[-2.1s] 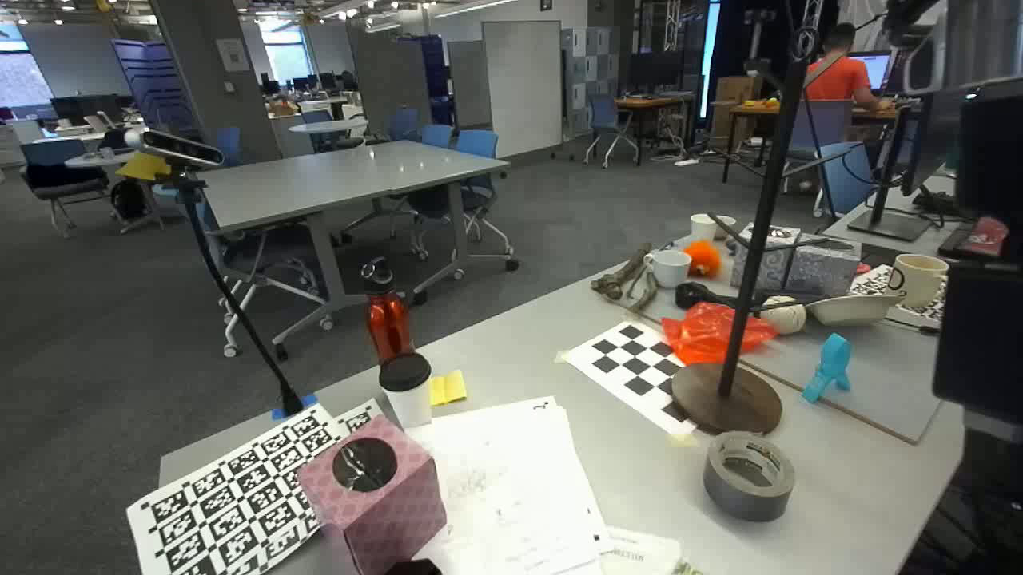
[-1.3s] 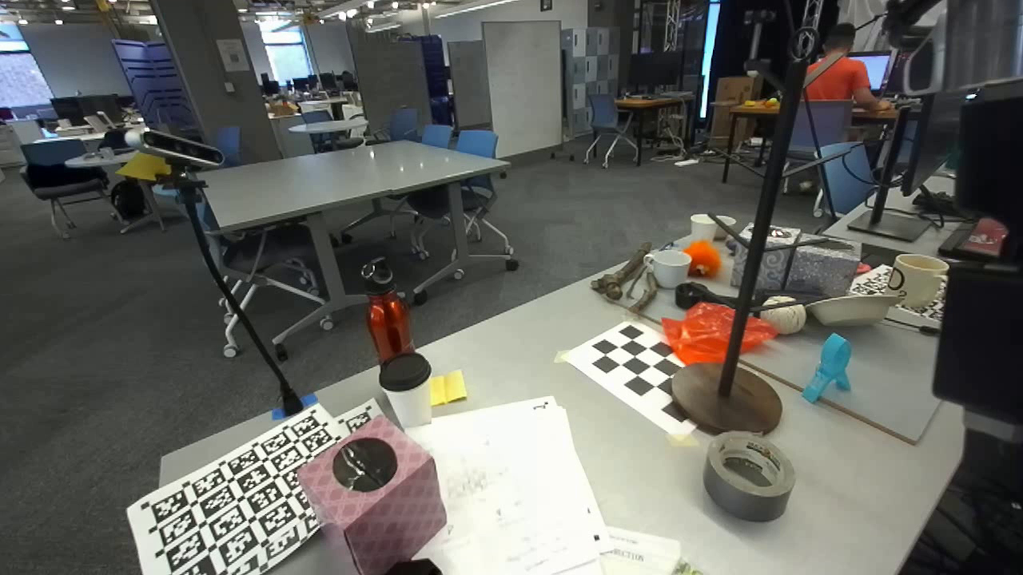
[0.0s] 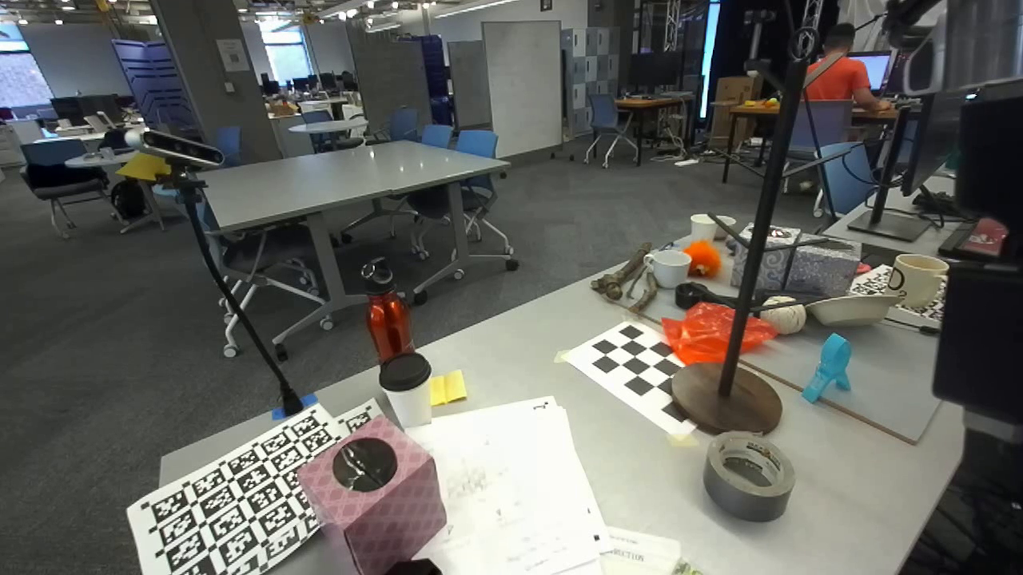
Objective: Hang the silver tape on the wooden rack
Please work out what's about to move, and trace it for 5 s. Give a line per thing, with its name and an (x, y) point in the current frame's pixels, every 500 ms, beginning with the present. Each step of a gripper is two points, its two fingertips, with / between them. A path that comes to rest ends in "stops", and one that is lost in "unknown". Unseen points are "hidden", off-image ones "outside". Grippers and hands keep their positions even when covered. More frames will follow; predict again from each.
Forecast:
gripper: outside/(997, 466) outside/(997, 466) outside/(995, 463) outside/(956, 445) (967, 397)/(898, 448) (923, 397)/(859, 442) (922, 398)/(859, 444) (878, 414)/(819, 458) (828, 435)/(775, 476) (820, 436)/(768, 476) (819, 450)/(768, 490)

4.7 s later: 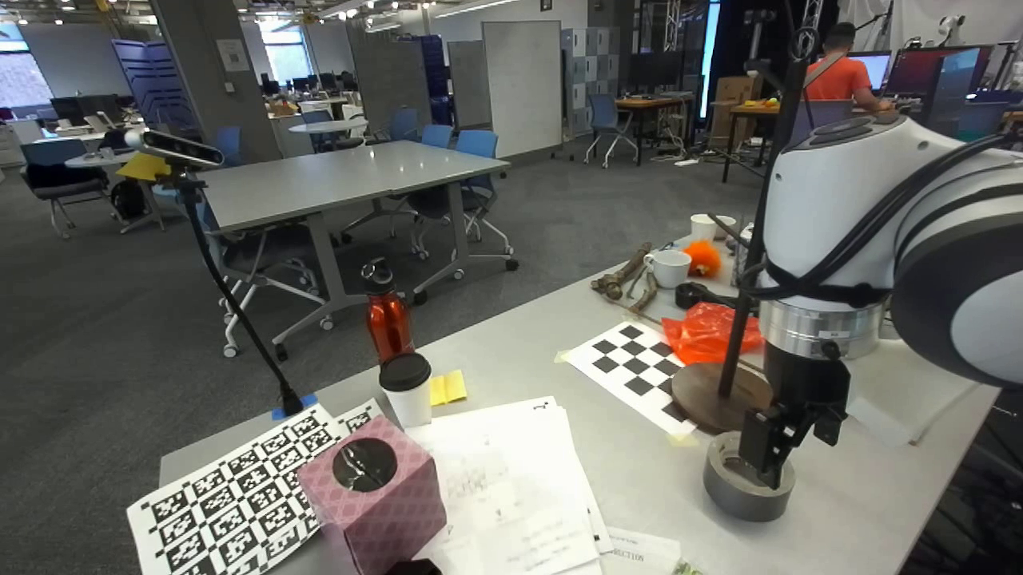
silver duct tape roll: (748, 476) (748, 476) (748, 476) (748, 476) (748, 476) (747, 476) (742, 479) (753, 481) (797, 469) (839, 441) (870, 407)
gripper: (822, 439)/(770, 479) (814, 456)/(765, 496) (784, 464)/(738, 505) (753, 458)/(711, 500) (734, 458)/(694, 498) (737, 476)/(699, 514) (722, 494)/(707, 510) (726, 500)/(719, 508) (776, 490)/(768, 498) (815, 456)/(806, 464) (831, 408)/(821, 416)

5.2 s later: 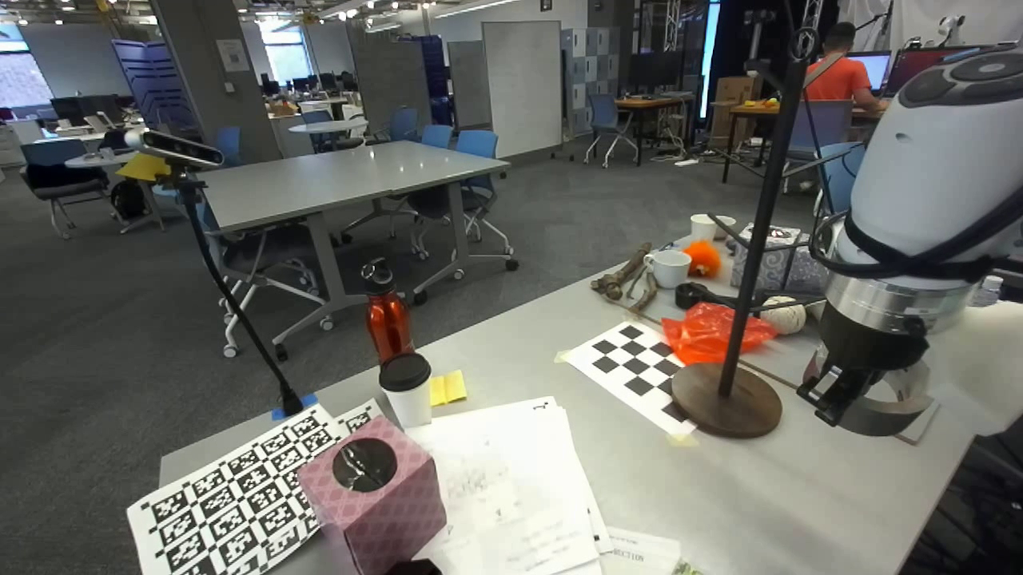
silver duct tape roll: (882, 393) (878, 364) (873, 336) (871, 330) (865, 321) (850, 312) (840, 311) (842, 313) (843, 312) (843, 313) (837, 319)
gripper: (836, 408)/(826, 416) (835, 402)/(826, 410) (826, 353)/(817, 360) (823, 352)/(814, 359) (820, 337)/(811, 344) (811, 327)/(802, 333) stops

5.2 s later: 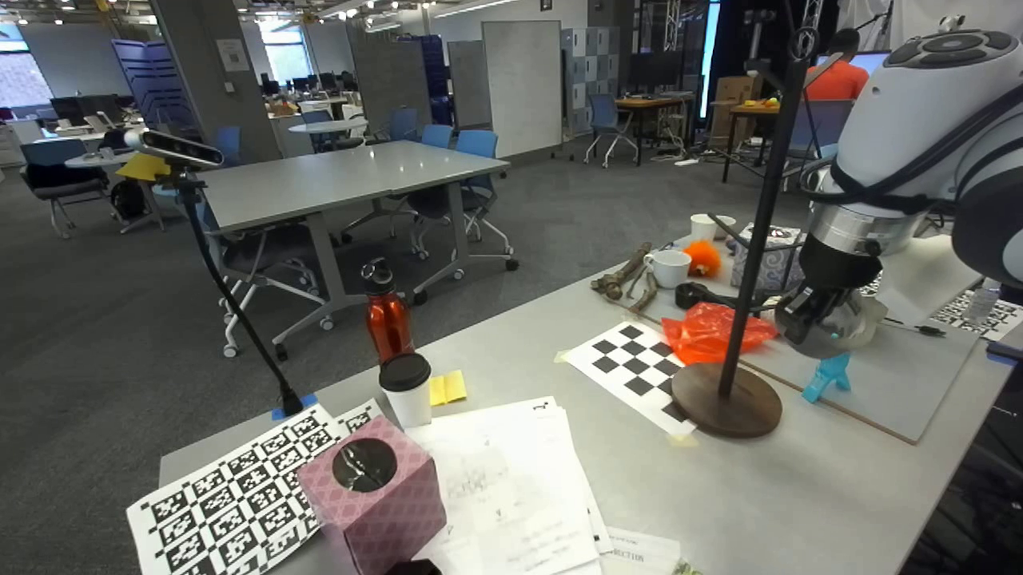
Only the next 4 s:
silver duct tape roll: (834, 321) (809, 323) (783, 326) stops
gripper: (805, 329)/(793, 338) (815, 314)/(779, 340) (827, 311)/(782, 343) (858, 315)/(807, 349) (897, 322)/(839, 360) (927, 329)/(859, 370) (952, 299)/(869, 337) (966, 282)/(878, 318) (968, 283)/(880, 320)

